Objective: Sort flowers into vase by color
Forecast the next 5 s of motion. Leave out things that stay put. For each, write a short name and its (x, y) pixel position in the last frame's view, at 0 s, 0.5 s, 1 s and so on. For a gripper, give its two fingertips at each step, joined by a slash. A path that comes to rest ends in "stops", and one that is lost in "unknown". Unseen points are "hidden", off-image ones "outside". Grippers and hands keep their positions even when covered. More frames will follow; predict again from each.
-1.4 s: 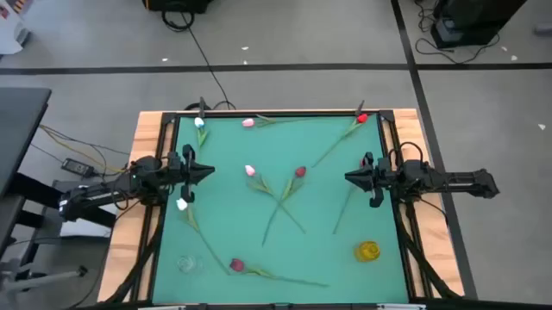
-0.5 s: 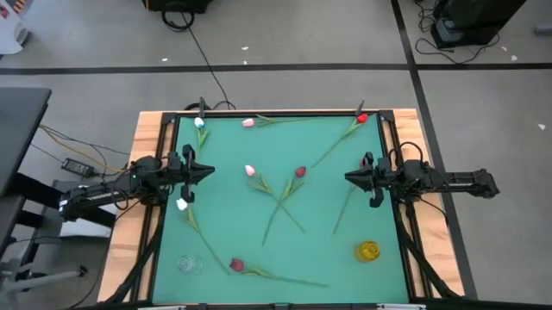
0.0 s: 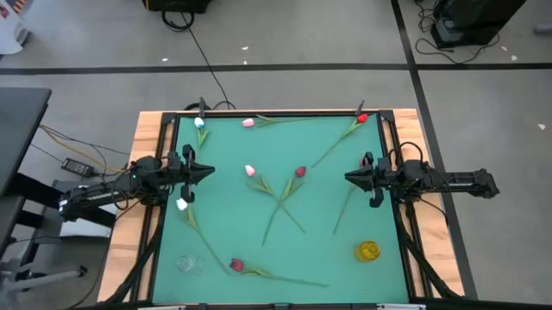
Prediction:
robot's left gripper: (215, 170)/(215, 171) (215, 170)/(215, 171) (215, 170)/(215, 171) (213, 167)/(213, 169) (194, 152)/(194, 153) (199, 135)/(199, 136) (217, 138)/(217, 139) (234, 147)/(235, 147) (239, 153)/(239, 153) stops
robot's right gripper: (345, 177)/(345, 175) (345, 177)/(345, 175) (345, 177)/(345, 175) (345, 177)/(345, 175) (358, 164)/(358, 161) (354, 142)/(354, 142) (331, 153)/(331, 154) (332, 175)/(332, 175) (350, 183)/(356, 185) (352, 182)/(363, 186) (353, 183)/(358, 183)

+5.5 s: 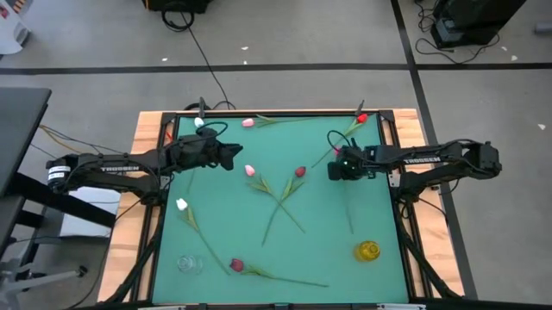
red tulip: (344, 185) (305, 152) (269, 142) (235, 131) (230, 132) (224, 136) (218, 143) (212, 149) (211, 161) (202, 186) (177, 221)
robot's left gripper: (240, 145)/(243, 147) (240, 143)/(243, 145) (235, 139)/(237, 142) (229, 141)/(230, 146) (229, 139)/(229, 144) (229, 141)/(229, 142) (219, 149)/(219, 149) (216, 159)/(216, 159) (214, 173)/(214, 173) (206, 193)/(206, 193) (175, 232)/(175, 232)
robot's right gripper: (338, 175)/(339, 175) (300, 151)/(300, 150) (264, 139)/(264, 139) (232, 132)/(232, 131) (225, 132)/(225, 130) (225, 132)/(225, 131) (254, 132)/(252, 125) (292, 128)/(292, 120) (305, 131)/(306, 123) stops

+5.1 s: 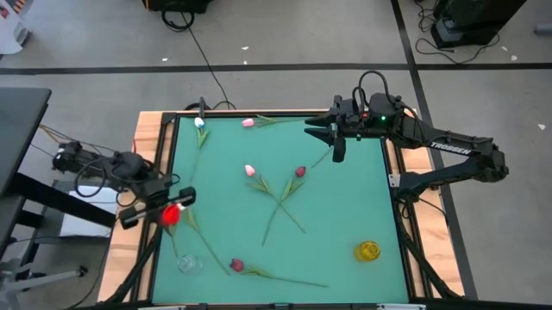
red tulip: (172, 229) (131, 252) (147, 255) (145, 252) (153, 261) (166, 261) (163, 263) (160, 266) stops
robot's left gripper: (171, 236)/(171, 236) (141, 255)/(141, 255) (155, 256)/(155, 256) (153, 255)/(153, 255) (158, 263)/(158, 263) (171, 261)/(161, 265) (176, 253)/(155, 263) (186, 201)/(173, 219) (204, 168)/(204, 185) (220, 161)/(225, 175) (219, 156)/(226, 168)

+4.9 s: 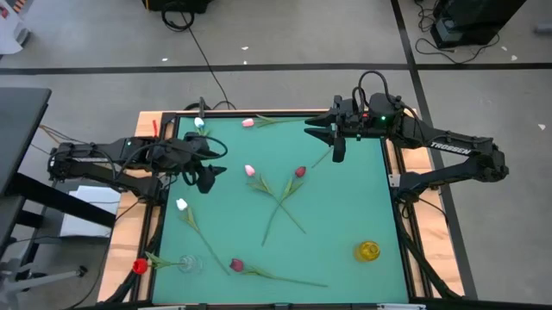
red tulip: (342, 137) (342, 137) (342, 137) (342, 137) (342, 137) (342, 137) (336, 136) (310, 124) (284, 113) (272, 114) (271, 116)
robot's left gripper: (219, 156)/(226, 169) (218, 155)/(226, 166) (216, 148)/(225, 158) (213, 125)/(224, 135) (221, 124)/(231, 135) (228, 123)/(237, 135) (226, 122)/(236, 132) (230, 128)/(239, 138) (244, 131)/(251, 140) (266, 127)/(269, 140) (275, 132)/(276, 140)
robot's right gripper: (305, 131)/(305, 123) (305, 128)/(306, 120) (309, 113)/(313, 112) (326, 136)/(333, 137) (340, 137)/(346, 140) (340, 135)/(345, 138) (339, 138)/(341, 139) (317, 126)/(318, 126) (284, 119)/(284, 118) (269, 123)/(269, 123) (269, 127)/(269, 127)

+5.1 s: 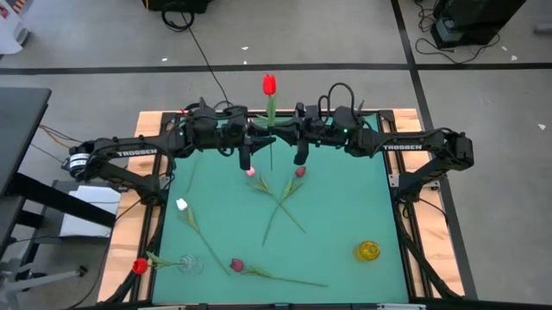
red tulip: (271, 116) (267, 127) (248, 120) (227, 140) (207, 160) (192, 182) (178, 205) (164, 227) (160, 243) (159, 254) (160, 256)
robot's left gripper: (275, 133)/(275, 139) (272, 143)/(272, 143) (250, 140)/(250, 140) (235, 149)/(235, 149) (216, 175)/(216, 175) (158, 193)/(158, 194) (165, 214)/(165, 214) (170, 243)/(170, 243) (169, 258)/(169, 258) (171, 264)/(171, 264) (174, 265)/(166, 268)
robot's right gripper: (269, 128)/(269, 128) (279, 131)/(279, 124) (318, 135)/(318, 127) stops

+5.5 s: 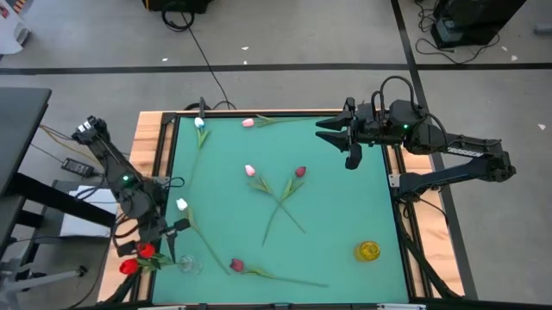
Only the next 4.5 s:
robot's left gripper: (174, 263)/(159, 270) (165, 256)/(142, 265) (166, 225)/(147, 238) (183, 191)/(174, 205) (205, 175)/(205, 189) (214, 163)/(222, 172) (211, 169)/(221, 174) (210, 166)/(221, 170) (192, 183)/(204, 186) (195, 201)/(207, 203)
robot's right gripper: (317, 134)/(316, 125) (317, 134)/(316, 125) (317, 134)/(316, 125) (317, 134)/(316, 125) (317, 134)/(316, 125) (317, 134)/(316, 125) (317, 134)/(317, 125) (317, 137)/(315, 133) (295, 159)/(296, 156) (313, 139)/(313, 135)

